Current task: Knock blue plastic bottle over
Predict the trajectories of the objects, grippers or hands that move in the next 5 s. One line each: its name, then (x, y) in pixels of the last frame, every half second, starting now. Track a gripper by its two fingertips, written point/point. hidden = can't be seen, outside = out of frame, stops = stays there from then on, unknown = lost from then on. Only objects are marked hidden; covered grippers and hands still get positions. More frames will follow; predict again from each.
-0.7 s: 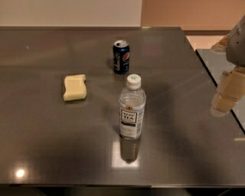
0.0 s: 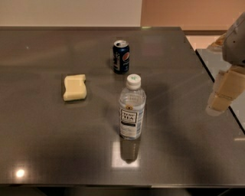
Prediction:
clear plastic tea bottle: (132, 108) (132, 108) (132, 108) (132, 108) (132, 108) (132, 108) (132, 107) (136, 102) (150, 93) (164, 87) (173, 90)
robot gripper: (211, 113)/(208, 48) (191, 117)/(189, 53) (172, 122)/(169, 58) (154, 127)/(152, 62) (144, 130)/(144, 65) (135, 126)/(137, 69) (130, 115)/(134, 78) (133, 105)/(137, 82) (146, 97)/(150, 75) (159, 91)/(160, 70) (167, 93)/(165, 71)

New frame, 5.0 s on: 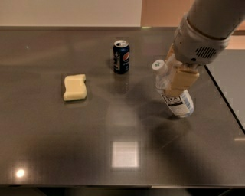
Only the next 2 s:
clear plastic tea bottle: (173, 90) (173, 93) (171, 95) (167, 96) (158, 96)
robot gripper: (167, 93)/(165, 71) (167, 96)/(164, 74) (165, 98)/(161, 76) (163, 103)/(158, 77) (164, 114)/(153, 75)

